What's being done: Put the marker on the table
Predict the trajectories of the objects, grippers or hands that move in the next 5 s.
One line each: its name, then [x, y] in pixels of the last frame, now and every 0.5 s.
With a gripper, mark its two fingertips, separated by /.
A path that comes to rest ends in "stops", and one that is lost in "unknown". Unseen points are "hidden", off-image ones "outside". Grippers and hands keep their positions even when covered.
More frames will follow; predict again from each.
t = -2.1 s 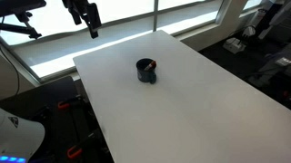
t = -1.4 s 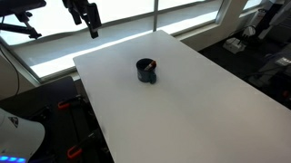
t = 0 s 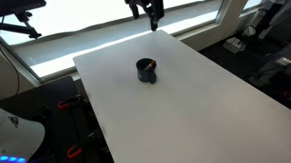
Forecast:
gripper: [154, 29]/[138, 19] [163, 52]/[150, 42] [165, 53]/[152, 44] [159, 57]/[148, 48] [154, 61]/[143, 50] [154, 67]/[145, 58] [154, 68]/[145, 61] [154, 68]/[146, 62] [155, 62]/[146, 57] [153, 62]/[148, 59] [150, 66]/[147, 64]

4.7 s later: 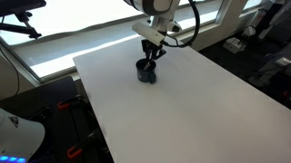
red and white marker: [147, 67] [148, 68] [150, 68] [153, 68] [155, 67] [152, 64] [153, 58] [159, 62] [160, 78] [156, 88] [154, 95]
dark teal mug: [146, 71] [147, 71] [149, 71] [150, 71] stops
gripper: [151, 63]/[148, 61] [149, 67]/[147, 66] [154, 69]/[151, 68] [158, 69]/[153, 67] [157, 69]/[154, 68] [153, 65]/[151, 64] [154, 54]/[151, 53] [165, 59]/[162, 57] [164, 80]/[163, 77] [157, 91]/[156, 88] [156, 98]/[155, 95]

